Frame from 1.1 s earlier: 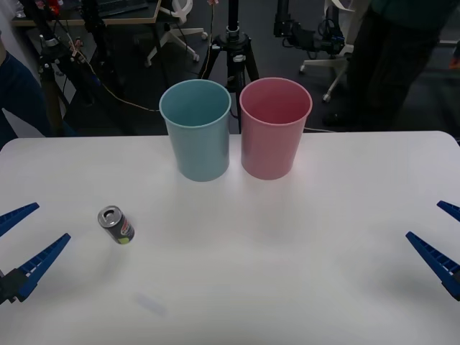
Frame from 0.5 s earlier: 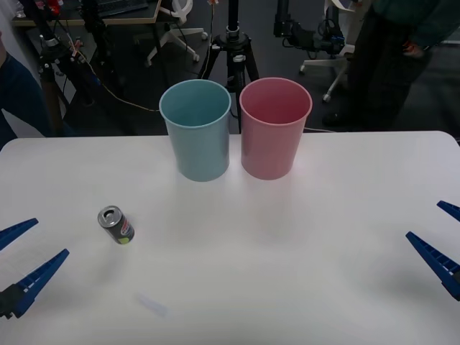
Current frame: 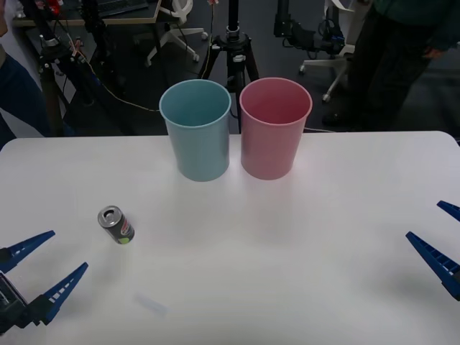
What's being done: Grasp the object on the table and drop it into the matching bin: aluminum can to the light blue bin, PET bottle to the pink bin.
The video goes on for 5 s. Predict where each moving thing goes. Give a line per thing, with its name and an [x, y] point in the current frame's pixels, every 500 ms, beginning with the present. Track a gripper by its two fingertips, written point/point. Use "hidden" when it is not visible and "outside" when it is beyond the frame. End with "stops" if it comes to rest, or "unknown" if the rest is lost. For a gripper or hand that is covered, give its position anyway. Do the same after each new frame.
aluminum soda can: [116, 225] [116, 225] [116, 225] [116, 225] [115, 224] [112, 223] [109, 222] [105, 202] [101, 179] [124, 130] [146, 82]
left gripper: [53, 233]/[86, 265] [71, 231]/[101, 261] [85, 224]/[115, 250] [97, 213]/[129, 236] [102, 208]/[132, 226] [101, 207]/[127, 221] [100, 206]/[121, 215] [102, 186]/[119, 195] [103, 162]/[118, 173] [126, 112]/[140, 123] [149, 63]/[163, 73]

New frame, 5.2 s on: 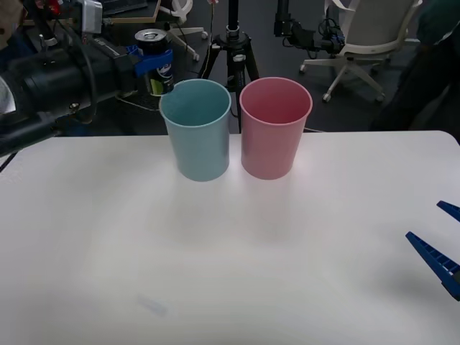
aluminum soda can: [155, 63] [169, 63] [182, 63] [193, 63] hidden hidden hidden hidden hidden hidden hidden
left gripper: [158, 43]/[172, 53] [172, 43]/[186, 54] [186, 44]/[200, 54] [196, 43]/[212, 55] [188, 41]/[215, 55] [180, 39]/[217, 56] [153, 53]/[191, 71] [118, 83]/[156, 101] [94, 126]/[130, 145] [69, 169]/[103, 189] [50, 204]/[84, 226]

